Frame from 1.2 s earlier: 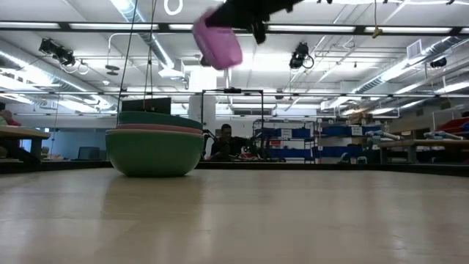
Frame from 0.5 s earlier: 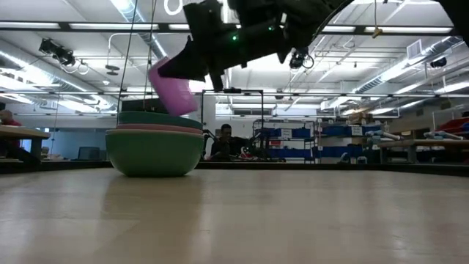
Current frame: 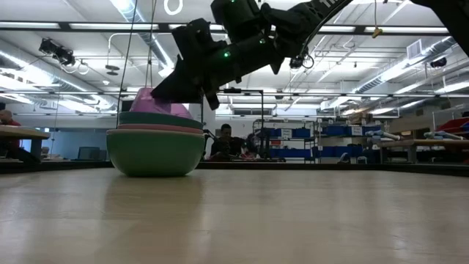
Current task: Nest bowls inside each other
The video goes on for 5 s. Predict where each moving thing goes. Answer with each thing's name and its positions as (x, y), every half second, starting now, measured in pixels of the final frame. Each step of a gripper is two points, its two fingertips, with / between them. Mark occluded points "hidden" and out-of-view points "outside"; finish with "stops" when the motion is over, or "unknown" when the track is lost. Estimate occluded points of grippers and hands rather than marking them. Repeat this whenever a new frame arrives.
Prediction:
purple bowl: (162, 111) (162, 115) (161, 122) (159, 130) stops
robot's left gripper: outside outside outside outside outside outside (133, 45)/(129, 36) (133, 82)/(131, 77) (133, 84)/(131, 78) (131, 100)/(130, 96) (131, 101)/(130, 96)
robot's right gripper: (152, 96)/(155, 99) (175, 112)/(181, 115) (158, 52)/(165, 59) (145, 28)/(151, 37) outside outside (346, 6)/(338, 15) (363, 39)/(353, 46) (371, 7)/(361, 16) (361, 74)/(353, 79) (364, 73)/(355, 78)

